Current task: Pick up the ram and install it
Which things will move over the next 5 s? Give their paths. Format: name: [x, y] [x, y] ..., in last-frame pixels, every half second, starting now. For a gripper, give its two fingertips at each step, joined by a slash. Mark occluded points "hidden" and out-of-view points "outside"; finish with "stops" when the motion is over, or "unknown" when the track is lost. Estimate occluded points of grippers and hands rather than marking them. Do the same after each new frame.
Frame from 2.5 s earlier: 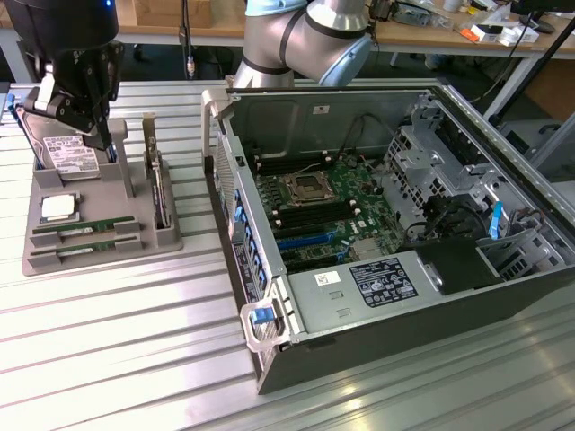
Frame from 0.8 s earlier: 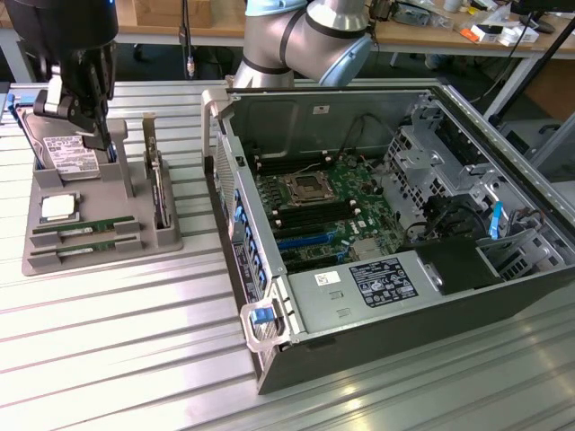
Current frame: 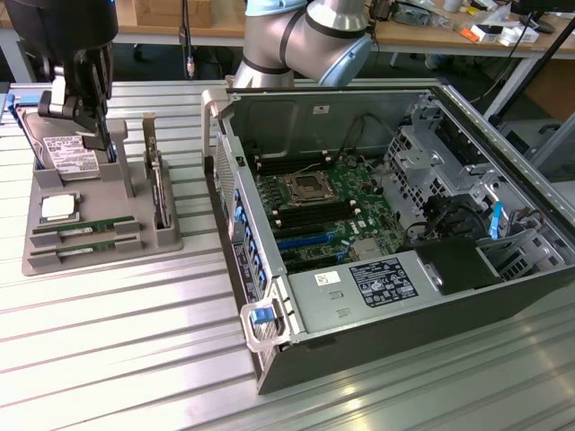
gripper: [98, 144]/[98, 145] [98, 144]/[98, 145] [100, 140]/[96, 150] [101, 136]/[95, 153] [101, 137]/[95, 154] [102, 140]/[96, 156] [103, 143]/[97, 159] [103, 145]/[97, 162] [104, 147]/[98, 163] stops

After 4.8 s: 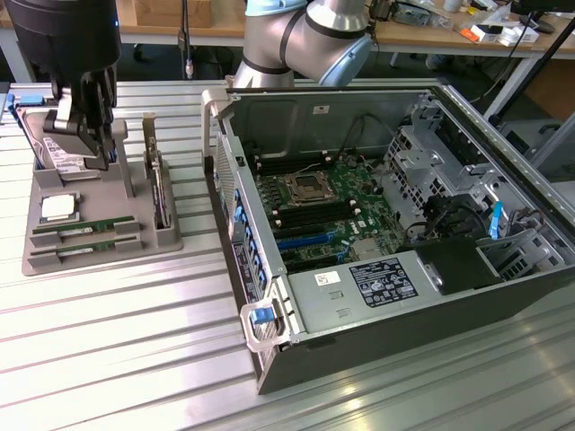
gripper: [105, 149]/[99, 166] [105, 151]/[99, 168] [105, 153]/[100, 170] [106, 155]/[101, 172] [106, 158]/[101, 174] [107, 160]/[102, 176] [107, 162]/[103, 178] [108, 163]/[103, 180] [108, 165]/[104, 182] stops

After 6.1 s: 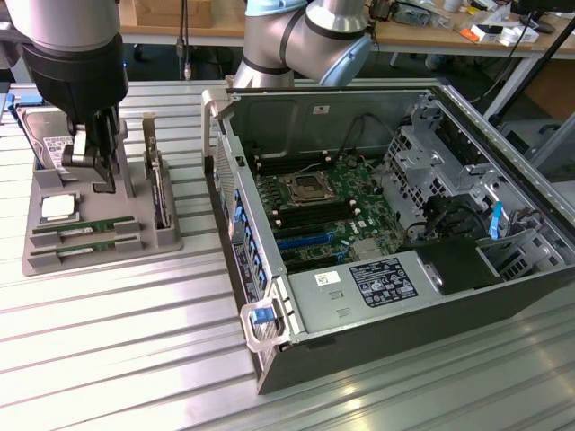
gripper: [110, 173]/[106, 189] [110, 175]/[107, 191] [110, 176]/[107, 192] [111, 178]/[108, 194] [111, 179]/[108, 195] [111, 181]/[109, 197] [112, 182]/[109, 198] [112, 184]/[110, 200] [112, 186]/[110, 202] [108, 187]/[106, 204] [105, 189]/[103, 205]

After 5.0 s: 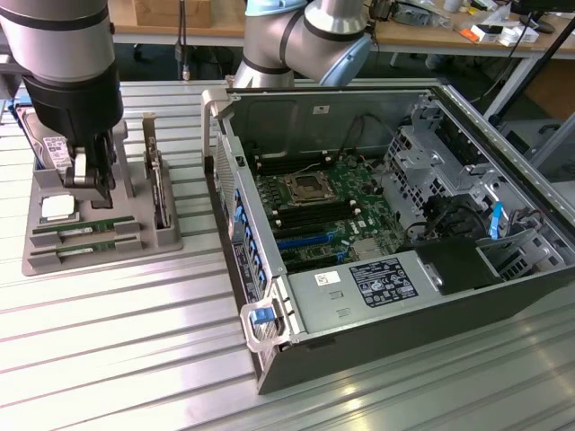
gripper: [105, 189]/[103, 205] [103, 190]/[101, 207] [103, 192]/[101, 208] [103, 193]/[101, 210] [103, 194]/[101, 211] [103, 195]/[101, 212] [103, 196]/[102, 212] [104, 198]/[102, 214] stops

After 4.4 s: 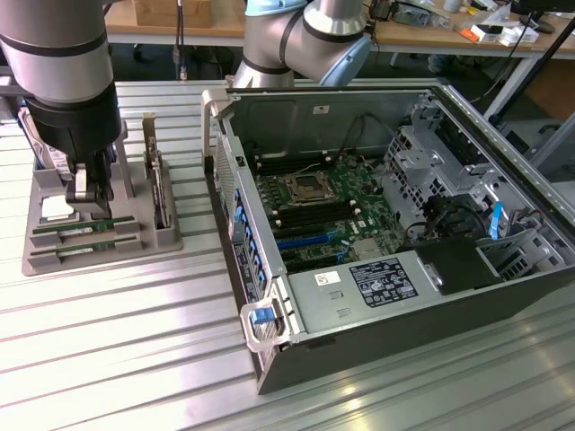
gripper: [104, 200]/[102, 216] [104, 201]/[102, 217] [104, 202]/[103, 218] [103, 204]/[101, 220] [100, 205]/[99, 222] [99, 207]/[99, 223] [98, 208]/[99, 224] [96, 209]/[97, 225] [93, 211]/[95, 227] [92, 213]/[94, 229] [87, 214]/[88, 230]

